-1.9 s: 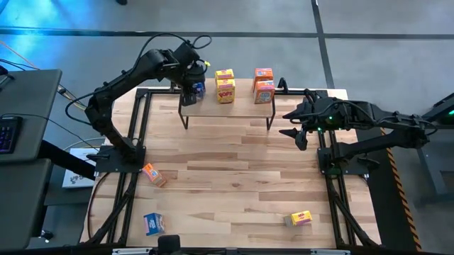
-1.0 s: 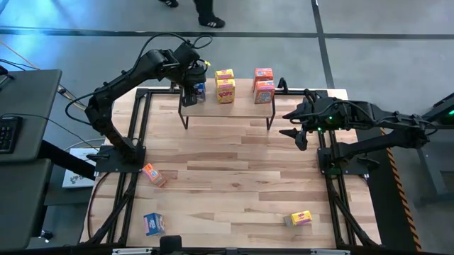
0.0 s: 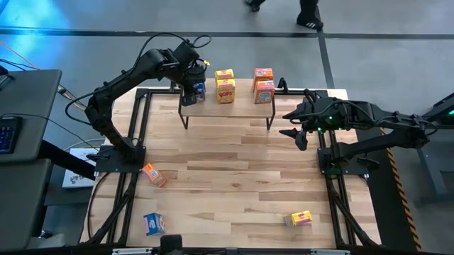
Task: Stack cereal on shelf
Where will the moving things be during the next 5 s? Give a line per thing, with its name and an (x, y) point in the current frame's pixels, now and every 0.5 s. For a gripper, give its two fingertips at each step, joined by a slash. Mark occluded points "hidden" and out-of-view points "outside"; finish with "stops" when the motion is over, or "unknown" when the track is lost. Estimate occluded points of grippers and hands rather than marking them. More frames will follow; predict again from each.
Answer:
robot's left gripper: (199, 86)/(199, 93) (200, 86)/(201, 93) (200, 86)/(200, 93) (199, 84)/(200, 93) (198, 81)/(200, 91) (196, 78)/(198, 91) (192, 80)/(195, 93) (191, 100)/(194, 113) (191, 117)/(194, 130) (191, 123)/(194, 136) (191, 123)/(194, 137)
robot's right gripper: (280, 131)/(283, 118) (280, 131)/(283, 118) (280, 131)/(283, 118) (280, 131)/(283, 118) (280, 131)/(283, 118) (280, 131)/(283, 118) (280, 131)/(283, 118) (280, 131)/(283, 118) (284, 134)/(285, 120) (285, 134)/(285, 119) (284, 147)/(282, 134)

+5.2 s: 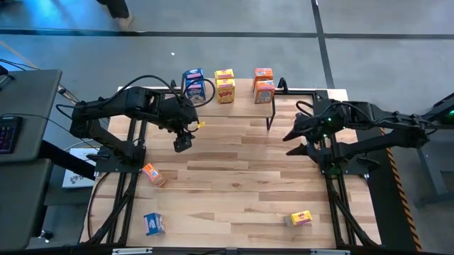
yellow cereal box: (298, 219) (298, 219) (298, 219) (298, 219) (298, 219) (298, 219) (298, 219) (297, 218) (292, 212) (272, 199) (259, 184)
robot's left gripper: (191, 123)/(194, 137) (192, 123)/(196, 136) (195, 122)/(199, 135) (196, 122)/(200, 135) (196, 122)/(200, 135) (203, 119)/(207, 132) (203, 119)/(207, 132) (204, 119)/(207, 133) (206, 117)/(210, 133) (207, 120)/(210, 137) (210, 121)/(213, 138)
robot's right gripper: (287, 154)/(283, 141) (295, 175)/(290, 162) (301, 195)/(295, 181) (299, 213)/(296, 199) (302, 224)/(300, 209) (303, 226)/(301, 210) (302, 224)/(301, 211) (301, 221)/(300, 213) (291, 214)/(291, 206) (274, 200)/(274, 192) (265, 185)/(264, 177)

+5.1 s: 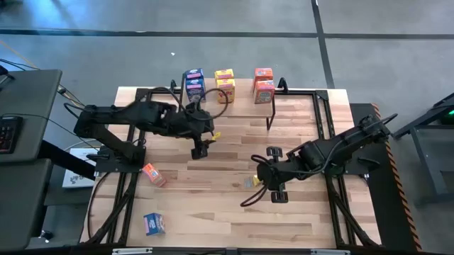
yellow cereal box: (258, 181) (256, 173) (257, 158) (251, 151) (244, 149) (241, 148) (240, 148) (239, 149) (239, 143) (237, 130) (232, 117)
robot's left gripper: (212, 123)/(215, 140) (219, 133)/(221, 149) (232, 144)/(232, 160) (235, 142)/(235, 158) (235, 141)/(236, 157) (235, 142)/(235, 154) (234, 143)/(235, 154) (234, 145)/(235, 154) (232, 145)/(232, 154) (233, 127)/(235, 136) (226, 111)/(228, 119)
robot's right gripper: (264, 183)/(263, 175) (263, 175)/(262, 167) (258, 161)/(258, 153) (251, 152)/(251, 145) (244, 153)/(244, 145) (242, 152)/(242, 145) (242, 152)/(242, 145) (241, 154)/(241, 145) (244, 153)/(244, 140) (253, 142)/(252, 127) (271, 134)/(271, 119)

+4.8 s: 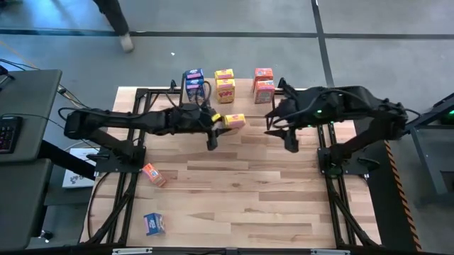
yellow cereal box: (235, 121) (229, 112) (228, 109) (228, 108) stops
robot's left gripper: (229, 120)/(231, 129) (225, 108)/(227, 116) (226, 106)/(228, 113) (225, 104)/(226, 111) stops
robot's right gripper: (266, 133)/(266, 118) (273, 137)/(273, 122) (275, 148)/(274, 135) (273, 155)/(272, 143) (272, 157)/(271, 145) (272, 156)/(272, 144) (279, 152)/(279, 140) stops

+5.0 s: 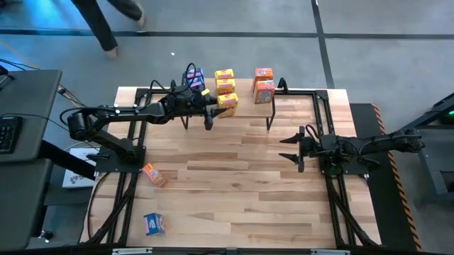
robot's left gripper: (224, 102)/(226, 109) (223, 99)/(225, 106) (223, 101)/(226, 108) (221, 99)/(226, 108) (221, 99)/(226, 111) (220, 100)/(227, 111) (217, 101)/(224, 113) (214, 101)/(223, 112) (211, 108)/(220, 119) (214, 106)/(223, 117) (215, 101)/(224, 112)

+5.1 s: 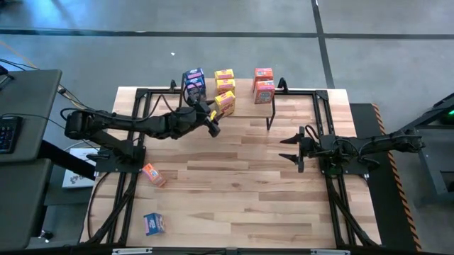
robot's left gripper: (215, 101)/(224, 112) (217, 100)/(225, 112) (219, 99)/(228, 110) (214, 103)/(223, 114) (217, 107)/(225, 119) (217, 104)/(226, 116) (218, 116)/(227, 128) (225, 113)/(233, 125) (224, 108)/(232, 120) (221, 113)/(229, 125) (215, 128)/(222, 142)

